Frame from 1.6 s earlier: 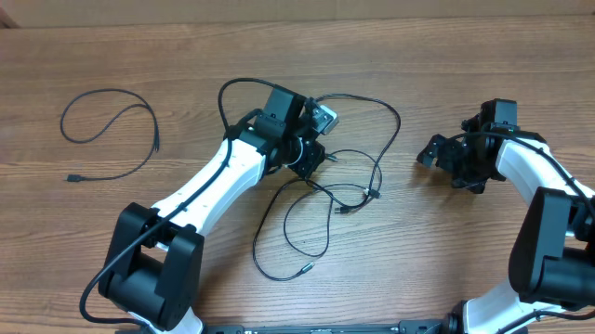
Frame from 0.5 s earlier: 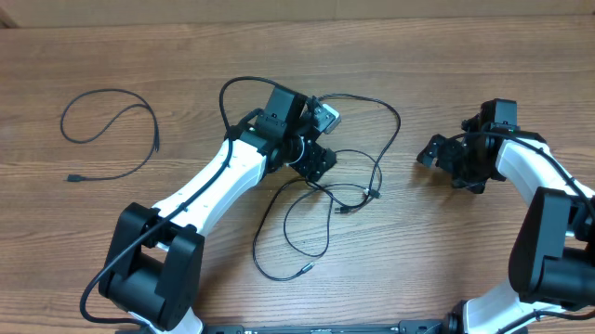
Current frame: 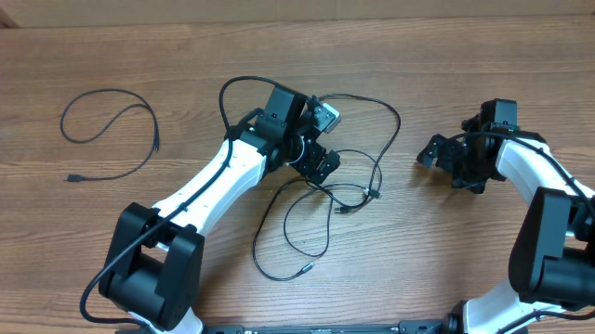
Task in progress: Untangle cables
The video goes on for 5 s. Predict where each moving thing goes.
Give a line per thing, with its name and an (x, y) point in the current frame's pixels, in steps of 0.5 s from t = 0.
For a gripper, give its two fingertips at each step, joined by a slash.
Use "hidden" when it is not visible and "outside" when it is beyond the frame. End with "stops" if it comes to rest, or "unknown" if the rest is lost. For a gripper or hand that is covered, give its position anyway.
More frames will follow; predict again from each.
robot's left gripper: (306, 139)/(338, 164) (318, 156)/(321, 158) (312, 151)/(326, 162) (320, 154)/(324, 157) (361, 177)/(369, 186) (369, 186)/(383, 208) (348, 192)/(354, 216) (346, 192)/(348, 217) (346, 196)/(346, 213) (340, 172)/(346, 191) (327, 167)/(329, 170)

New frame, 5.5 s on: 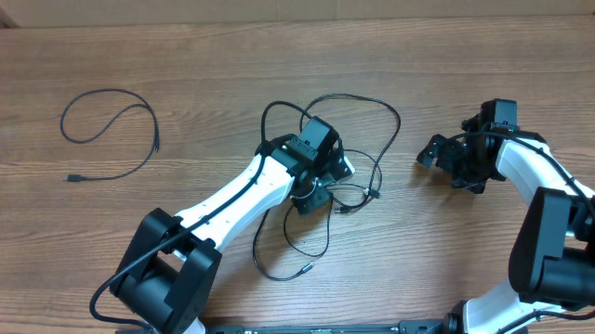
thin black USB cable: (330, 198) (330, 198) (330, 198) (330, 198) (330, 198) (330, 198) (330, 198) (329, 199) (332, 194) (342, 184) (352, 173)
robot's left gripper: (312, 194)/(312, 194) (305, 221)/(313, 239) (302, 226)/(311, 262) (306, 241)/(307, 263) (305, 247)/(302, 271) (303, 253)/(301, 265) (303, 250)/(302, 259) (302, 255)/(302, 255) (308, 259)/(308, 259) (342, 230)/(342, 231) (364, 178)/(364, 178)

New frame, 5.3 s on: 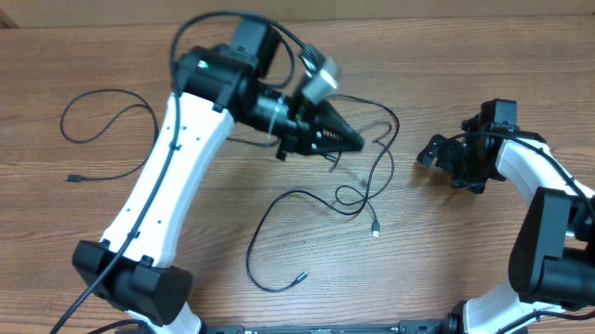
thin black USB cable: (358, 167) (314, 152) (270, 137) (228, 135) (197, 132) (214, 132) (232, 149) (250, 165) (263, 176) stops
robot's left gripper: (359, 139)/(359, 139) (320, 77)/(320, 77) (230, 62)/(230, 62) (149, 91)/(149, 91) (115, 102)/(115, 102) (188, 91)/(189, 91) (246, 115)/(247, 116) (249, 146)/(259, 150) (246, 141)/(264, 147) (239, 145)/(255, 148) (232, 152)/(248, 155)

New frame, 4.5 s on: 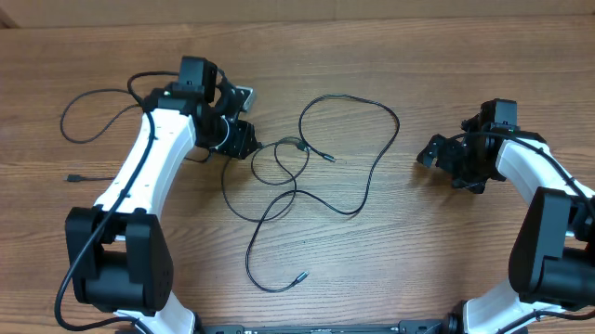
robot's left gripper: (239, 145)/(255, 148) (232, 152)/(248, 155) (230, 158)/(245, 161) (230, 157)/(245, 160) (228, 156)/(243, 159) (235, 162)/(235, 162) (244, 139)/(244, 139) (264, 138)/(264, 138) (276, 140)/(283, 145) (272, 129)/(291, 143) (279, 138)/(287, 143)

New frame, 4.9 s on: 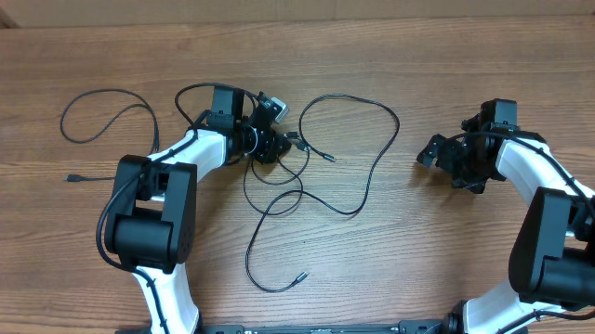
thin black USB cable: (276, 173) (276, 173) (265, 165) (259, 166) (258, 166) (258, 166) (258, 166) (258, 166) (258, 160) (257, 154) (211, 151)
robot's left gripper: (277, 136)/(289, 145) (280, 140)/(284, 142) (260, 134)/(260, 134) (236, 135)/(248, 141) (237, 136)/(252, 142) (237, 136)/(251, 142) (234, 133)/(252, 141) (244, 135)/(248, 136) (245, 139)/(245, 139) (230, 126)/(230, 126) (173, 137)/(173, 136)

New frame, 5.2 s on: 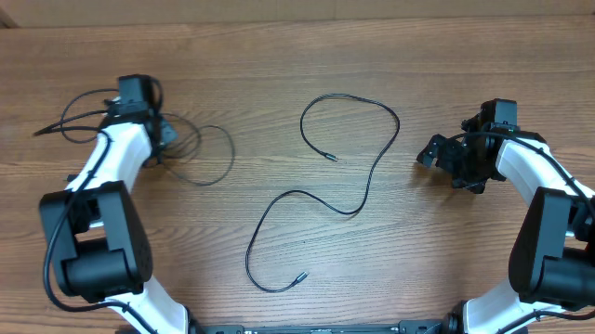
thin black USB cable: (193, 149) (141, 171) (128, 172) (130, 171) (132, 171) (133, 170) (134, 169) (135, 168) (136, 167) (135, 165) (135, 159)
robot's left gripper: (148, 143)/(148, 143) (92, 187)/(92, 187) (89, 184)/(89, 184) (95, 191)/(98, 166) (108, 192)/(112, 150) (128, 166)/(128, 166) (136, 205)/(136, 205) (138, 215)/(138, 214) (129, 206)/(129, 206) (116, 203)/(116, 203) (102, 189)/(102, 189)

